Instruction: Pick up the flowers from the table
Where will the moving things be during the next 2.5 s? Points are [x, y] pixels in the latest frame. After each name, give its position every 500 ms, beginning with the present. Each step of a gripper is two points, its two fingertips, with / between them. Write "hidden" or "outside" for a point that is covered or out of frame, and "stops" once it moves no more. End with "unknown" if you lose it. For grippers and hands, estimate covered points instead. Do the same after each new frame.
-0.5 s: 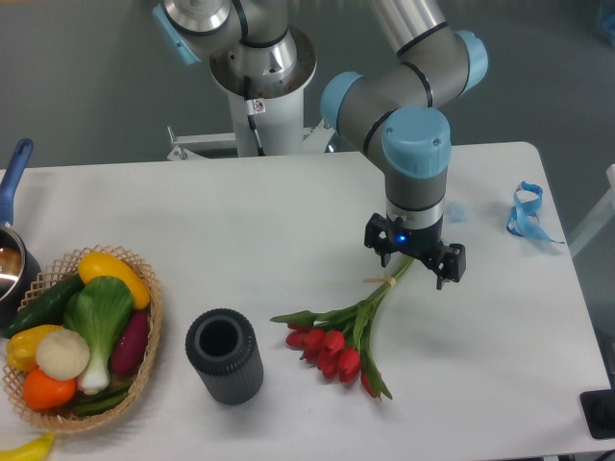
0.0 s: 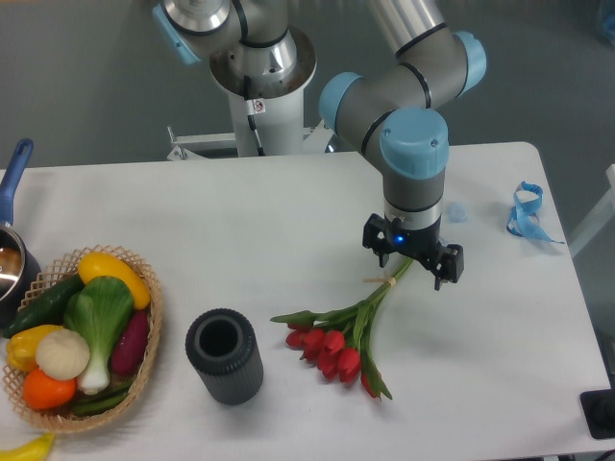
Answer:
bunch of red tulips: [351, 326] [351, 326] [351, 326] [351, 326] [349, 323] [361, 316]
gripper: [438, 284]/[387, 263] [431, 292]/[381, 272] [393, 312]/[350, 288] [387, 315]/[347, 292] [367, 305]/[367, 305] [381, 298]/[381, 298]

